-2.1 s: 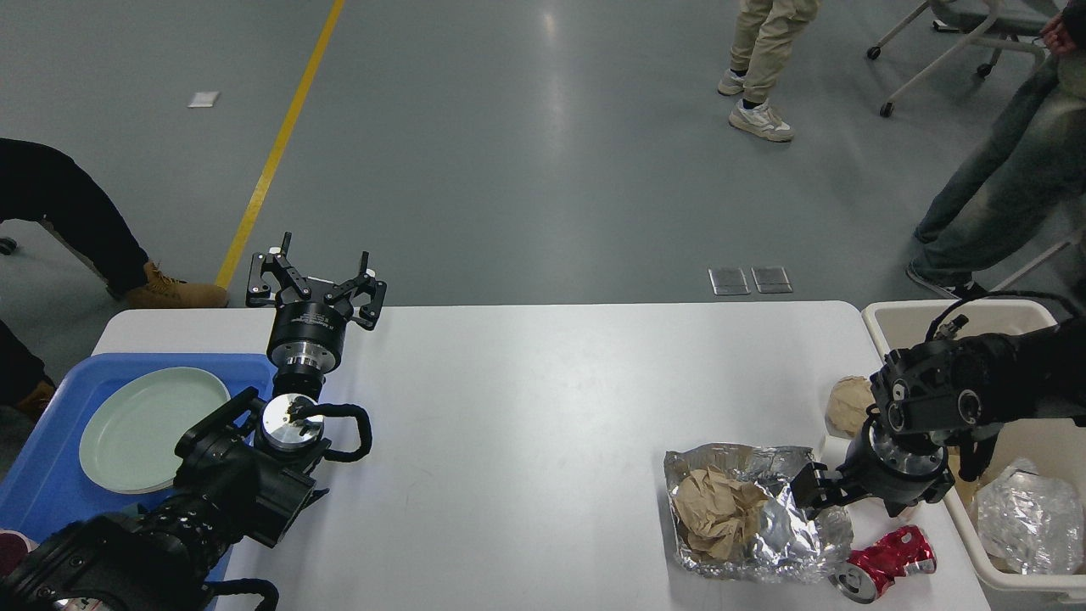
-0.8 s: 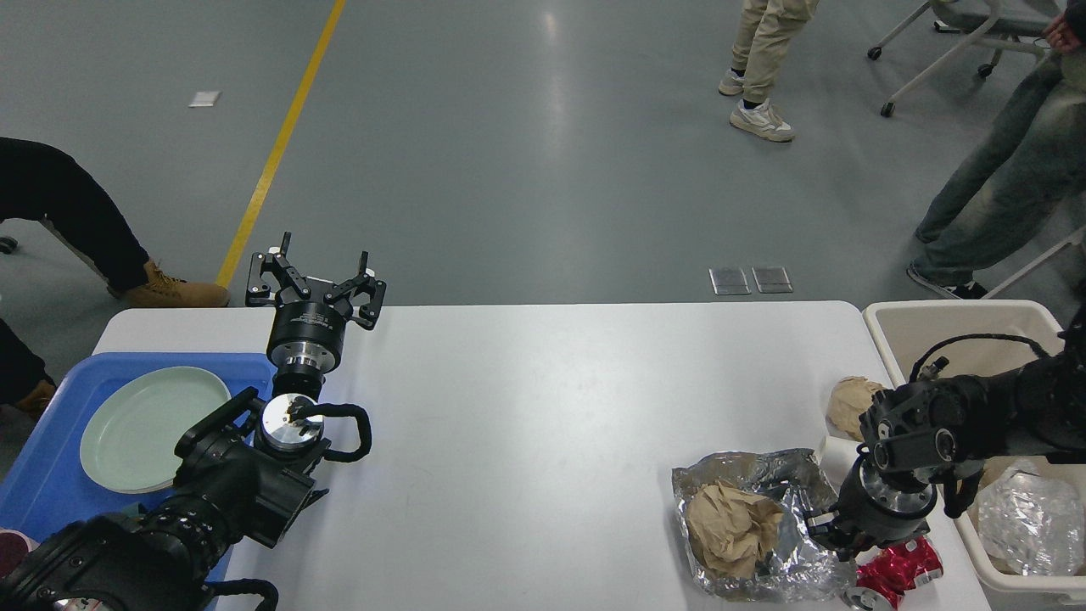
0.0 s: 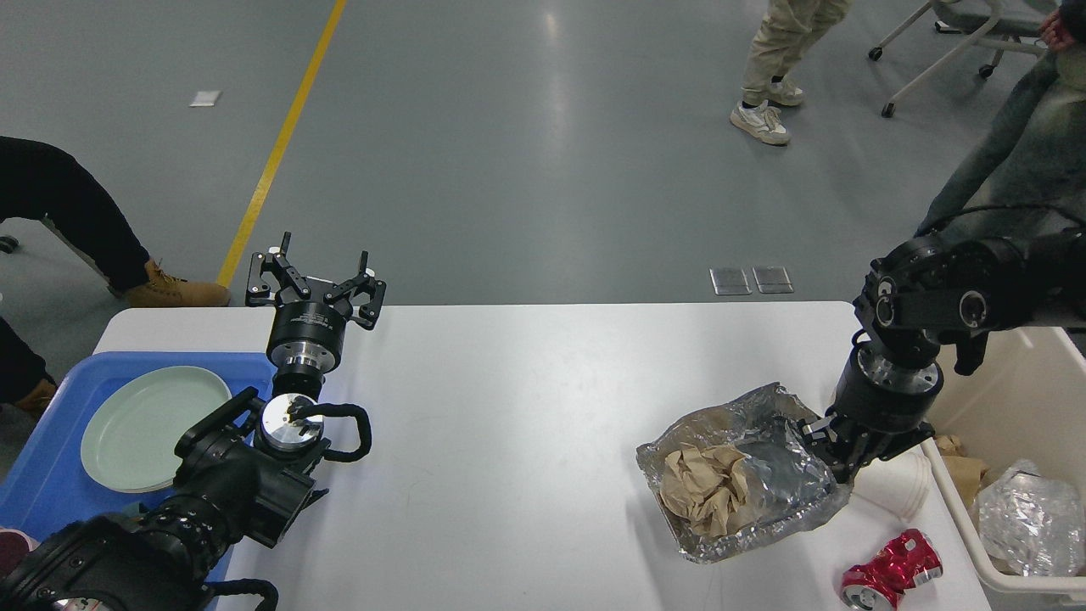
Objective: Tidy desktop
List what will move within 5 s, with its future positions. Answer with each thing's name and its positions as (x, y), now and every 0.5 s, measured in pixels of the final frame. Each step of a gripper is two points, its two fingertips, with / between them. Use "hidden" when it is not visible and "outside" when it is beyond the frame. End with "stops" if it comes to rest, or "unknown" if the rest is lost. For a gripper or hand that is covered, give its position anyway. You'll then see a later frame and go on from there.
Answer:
aluminum foil tray: (745, 472) (758, 412) (769, 333) (835, 287) (1033, 362) (1049, 451) (1041, 500) (1028, 516) (1014, 515) (998, 496) hidden
large crumpled brown paper: (706, 487) (718, 435) (726, 361) (793, 320) (1000, 395) (1016, 480) (1002, 522) (990, 519) (980, 499) (965, 475) hidden
robot's right gripper: (837, 481)/(837, 481) (856, 386)/(856, 386) (866, 267)/(866, 267) (1014, 267)/(1014, 267) outside outside outside (1075, 520)/(1075, 520) (1002, 529)/(1050, 526) (1048, 493)/outside (1043, 339)/outside

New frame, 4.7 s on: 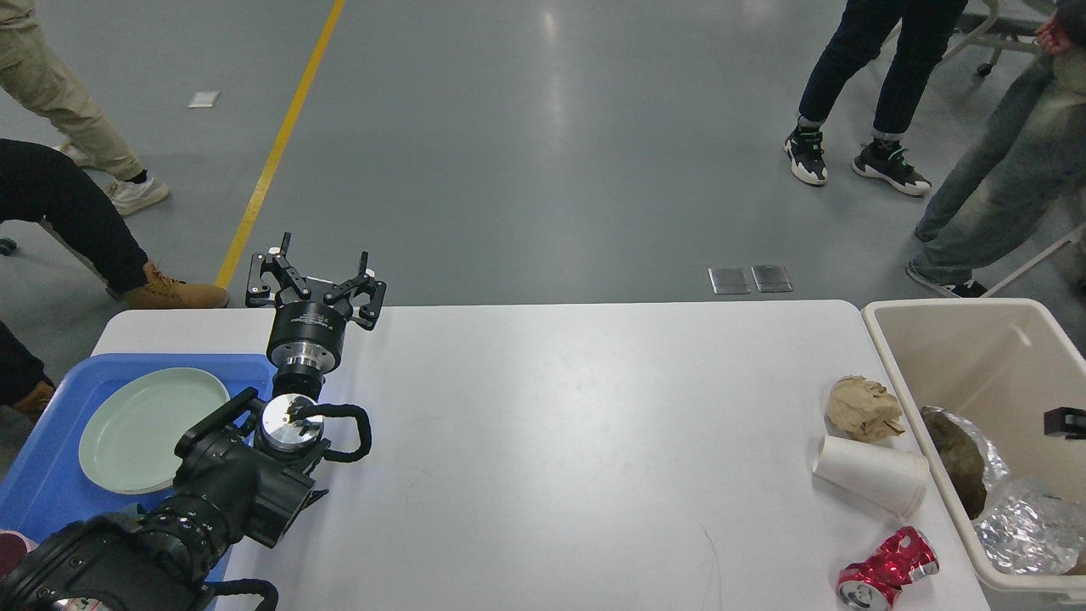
crushed red can: (889, 570) (889, 570) (889, 570) (889, 570) (889, 570) (889, 570) (889, 570) (887, 571) (886, 573) (897, 567) (968, 424)
robot's right gripper: (1070, 433)/outside (985, 286)/outside (869, 223)/(967, 188) (964, 403)/(1061, 412) (917, 496)/(994, 539) (892, 533)/(962, 578) (860, 557)/(930, 600) (856, 561)/(928, 607) (877, 596)/(877, 596) (881, 590)/(881, 590) (938, 442)/(938, 442)

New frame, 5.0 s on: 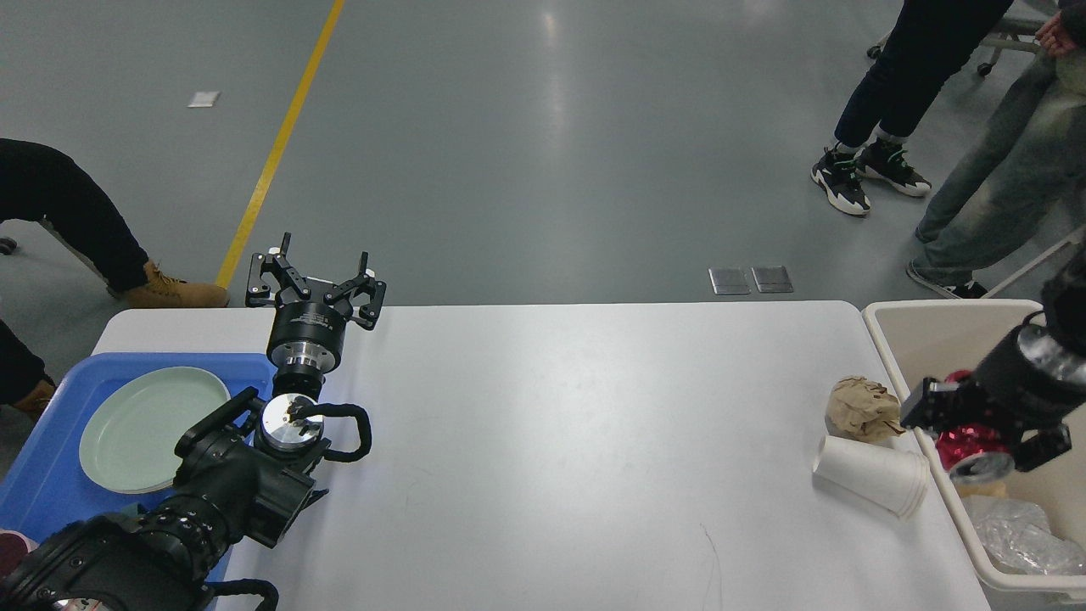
crushed red can: (969, 428) (913, 187) (941, 201) (1081, 396) (1023, 494) (1003, 496) (1045, 507) (1008, 538) (1003, 526) stops
robot's right gripper: (938, 446)/(938, 446) (847, 212)/(847, 212) (999, 202)/(999, 202) outside (1029, 500)/(1029, 500) (991, 501)/(1033, 505) (1034, 484)/outside (1020, 457)/outside (989, 270)/(1083, 280) (780, 148)/(877, 131) (764, 83)/(865, 72)

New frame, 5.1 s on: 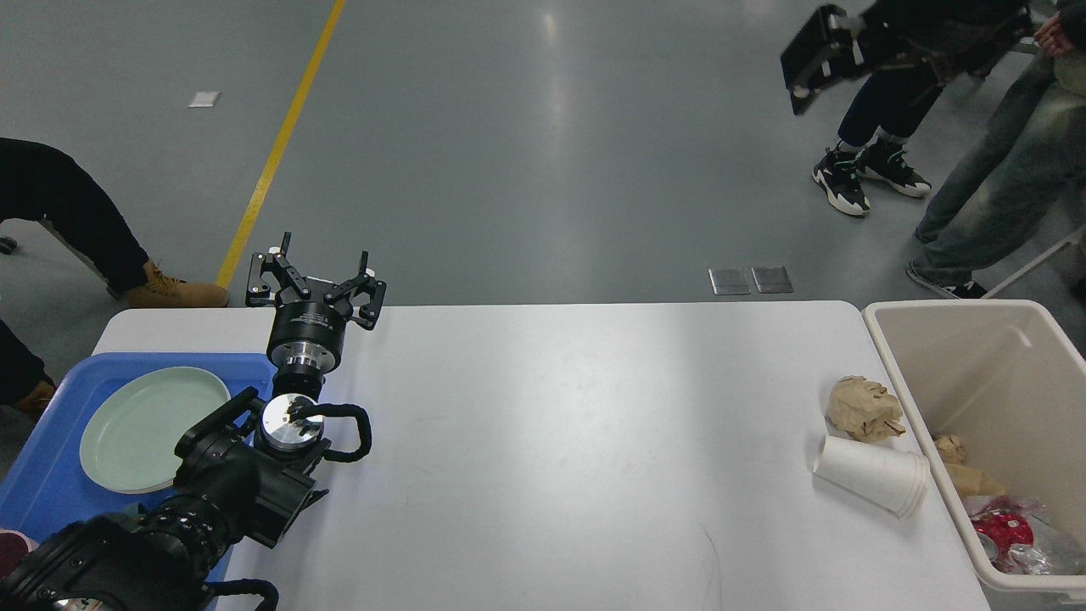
small brown paper ball: (864, 409) (864, 409) (864, 409) (864, 409) (864, 412) (864, 414) (867, 414) (871, 415) (878, 390) (870, 295) (873, 178)
robot's right gripper: (788, 101)/(888, 91) (820, 386)/(903, 376) (846, 428)/(922, 427) (859, 435)/(935, 438) (832, 387)/(904, 391) (831, 394)/(901, 399) (847, 397)/(911, 401) (872, 424)/(872, 424) (856, 373)/(856, 373) (877, 310)/(877, 310) (831, 170)/(831, 170)

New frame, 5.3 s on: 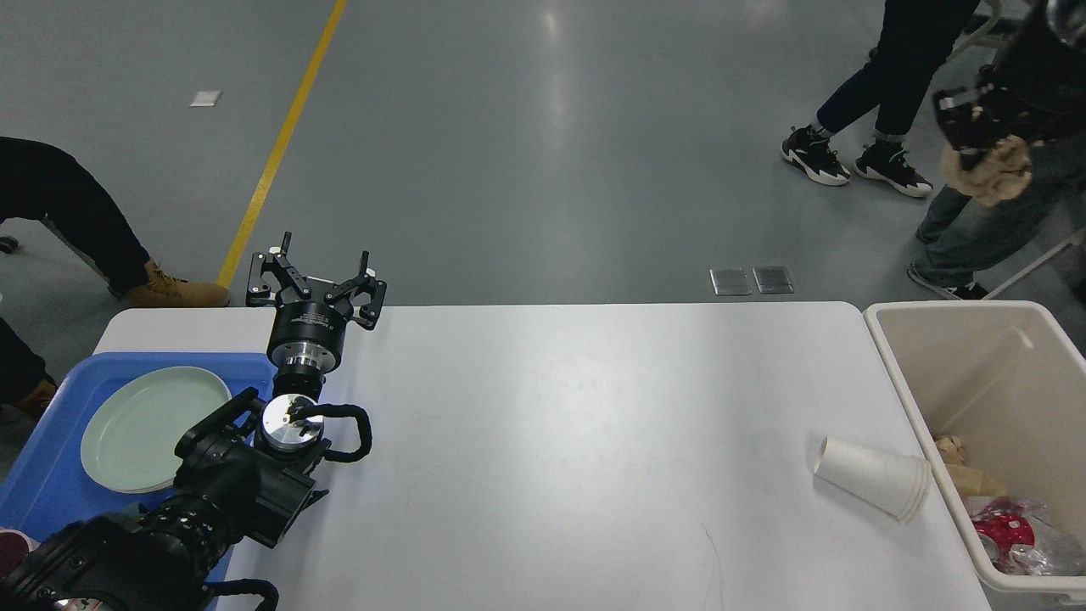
small brown paper ball: (988, 168) hidden hidden (1021, 496) (1012, 508) (998, 528) stops
robot's right gripper: (992, 163)/(992, 163) outside (1045, 499)/(1045, 499) (987, 497)/(1067, 503) (991, 484)/(1076, 494) (1022, 288)/outside (928, 220)/(1029, 207) (912, 221)/(1015, 193) (858, 324)/(930, 271) (846, 443)/(904, 393) (840, 483)/(897, 444)

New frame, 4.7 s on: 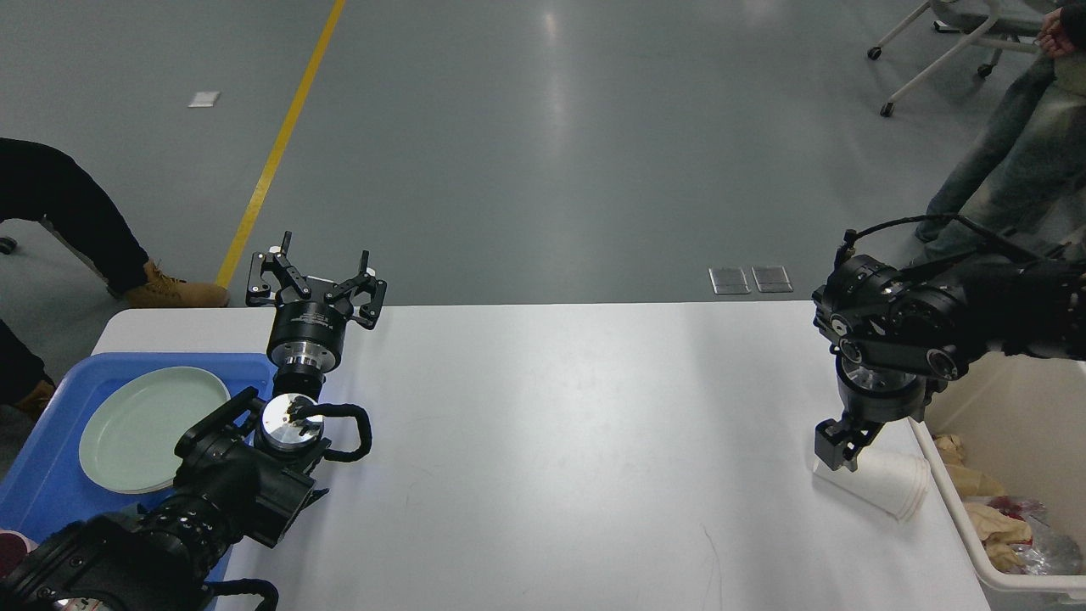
white paper cup: (872, 477) (872, 477) (870, 477) (863, 475) (863, 459) (910, 405) (960, 290) (998, 160) hidden hidden (1021, 506)
robot's right gripper: (850, 470)/(909, 426) (835, 481)/(888, 438) (848, 498)/(899, 455) (838, 491)/(878, 460) (867, 475)/(867, 475) (915, 427)/(915, 427) (958, 291)/(958, 291) (993, 186)/(993, 186) outside outside (999, 520)/(1051, 525)

